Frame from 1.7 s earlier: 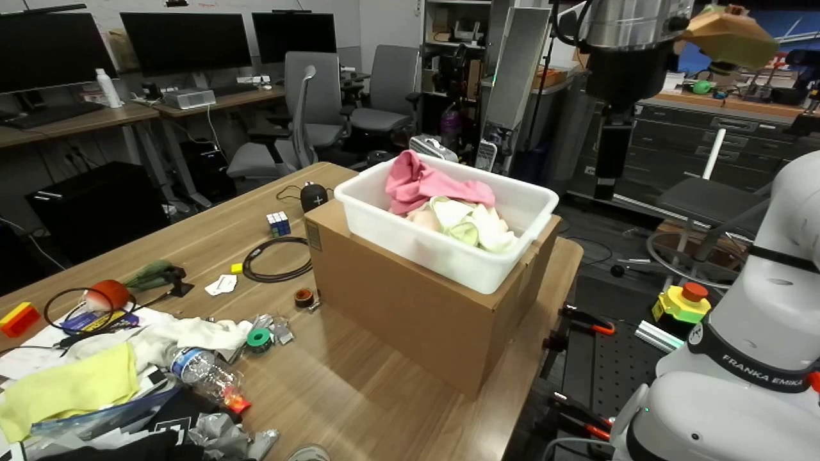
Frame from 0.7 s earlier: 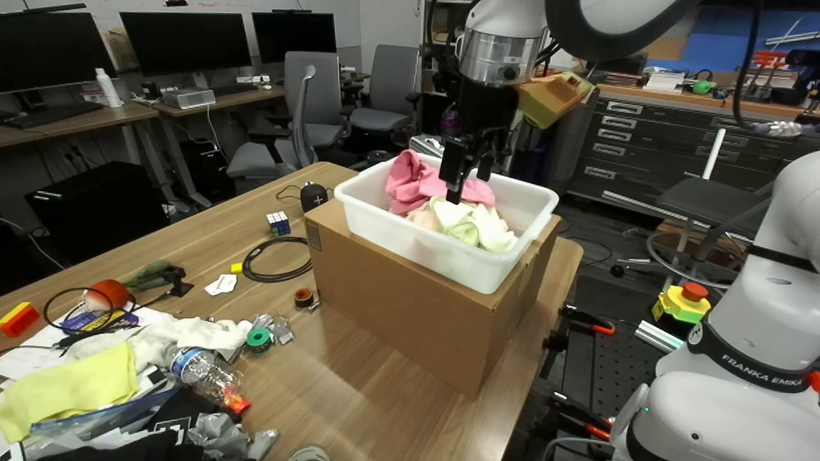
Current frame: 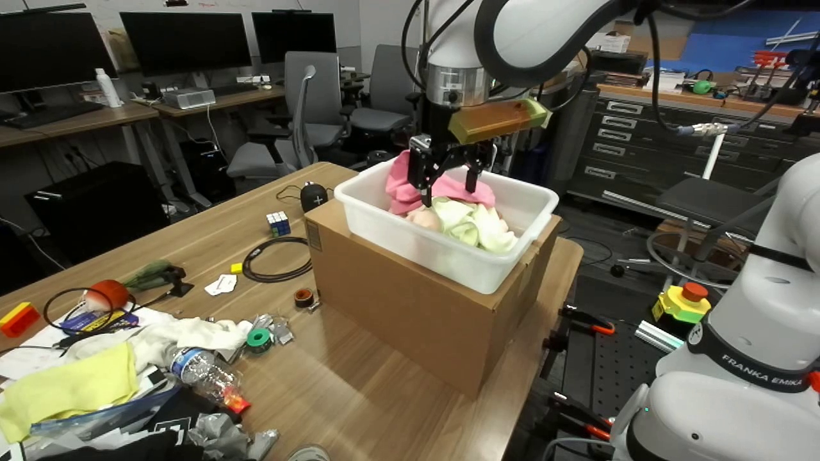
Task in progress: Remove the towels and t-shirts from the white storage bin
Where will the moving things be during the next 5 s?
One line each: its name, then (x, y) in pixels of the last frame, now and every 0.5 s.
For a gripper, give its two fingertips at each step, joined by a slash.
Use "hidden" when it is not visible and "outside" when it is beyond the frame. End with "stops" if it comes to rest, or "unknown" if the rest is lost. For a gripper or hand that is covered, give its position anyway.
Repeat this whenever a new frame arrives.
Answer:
light green towel: (471, 227) (471, 227) (471, 227) (471, 227) (473, 228) (478, 229) (471, 224) (463, 204) (454, 170) (447, 140) (445, 163)
peach cloth: (438, 224) (438, 224) (438, 224) (438, 224) (438, 225) (441, 227) (436, 219) (428, 200) (416, 170) (412, 141) (397, 159)
pink cloth: (434, 190) (434, 190) (434, 190) (434, 190) (434, 190) (434, 190) (433, 190) (436, 195) (444, 204) stops
gripper: (468, 189)/(429, 203) (470, 208)/(426, 219) (479, 216)/(432, 227) (482, 224)/(433, 232) (483, 219)/(435, 225) (470, 229)/(449, 232) (453, 225)/(449, 226) (446, 180)/(441, 179) (447, 115)/(442, 113) (455, 72)/(450, 69) (458, 54)/(454, 51)

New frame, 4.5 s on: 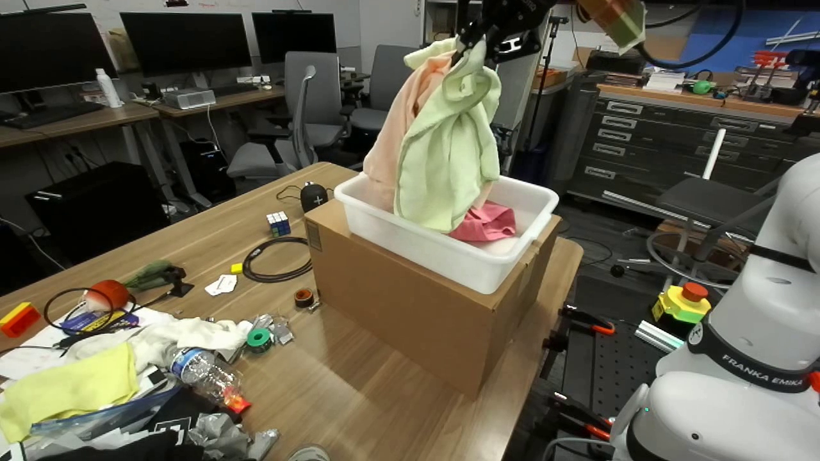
light green towel: (447, 138) (444, 165) (445, 202) (450, 254) (438, 318) (412, 419) (420, 438) stops
peach cloth: (413, 140) (396, 160) (378, 198) (372, 278) (374, 362) (379, 432) (379, 414) stops
gripper: (456, 70)/(451, 67) (457, 54)/(452, 51) (437, 114)/(431, 113) (421, 179)/(417, 181) (414, 265)/(412, 270) (412, 276)/(410, 305) (405, 197)/(393, 252) (436, 136)/(405, 167) (458, 142)/(426, 169) (459, 165)/(432, 195) (456, 170)/(432, 199)

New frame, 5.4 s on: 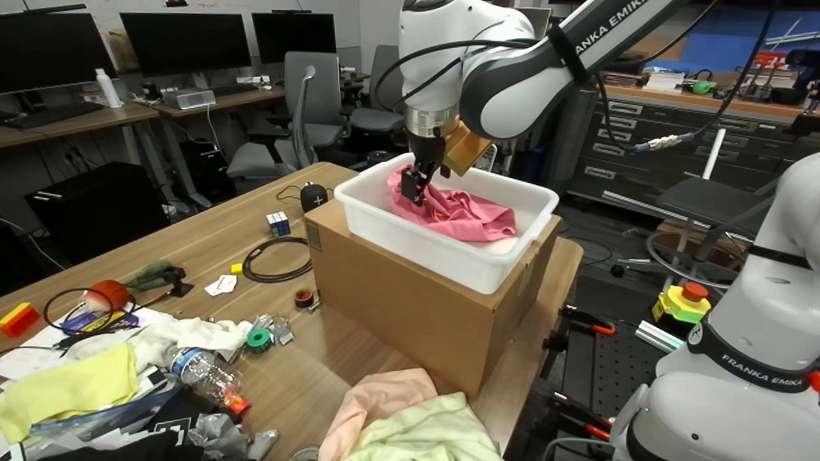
pink cloth: (448, 209) (448, 209) (448, 210) (448, 210) (448, 210) (444, 193) (437, 164) (432, 138) (451, 155) (463, 216) (468, 255)
gripper: (443, 175)/(419, 202) (431, 176)/(408, 203) (431, 186)/(409, 213) (430, 191)/(411, 213) (423, 201)/(417, 208) (417, 198)/(415, 200) (417, 153)/(414, 154) (432, 94)/(429, 95) (450, 114)/(447, 115) (456, 201)/(454, 205) (453, 268)/(453, 274)

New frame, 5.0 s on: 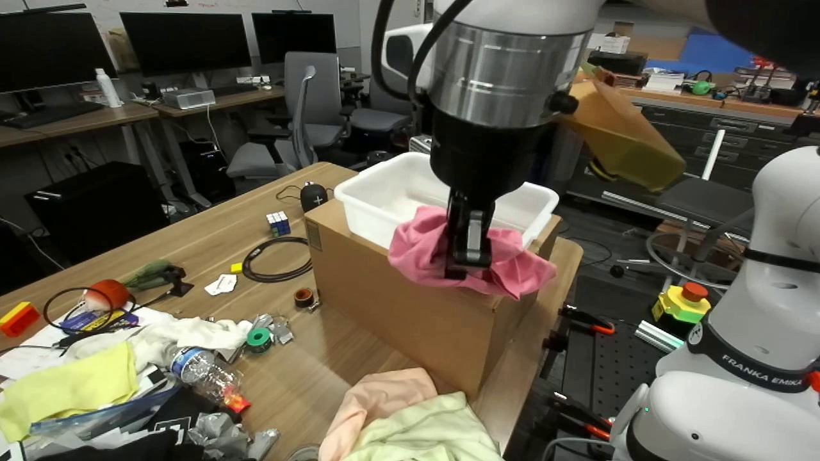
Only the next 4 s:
pink cloth: (468, 255) (444, 343) (402, 409) (382, 432) (377, 444) (373, 456) stops
gripper: (453, 268)/(453, 274) (451, 332)/(454, 340) (389, 360)/(394, 370) (349, 317)/(370, 379) (391, 250)/(408, 320) (450, 199)/(446, 249) (496, 183)/(476, 219) (516, 169)/(484, 193) (530, 172)/(498, 196)

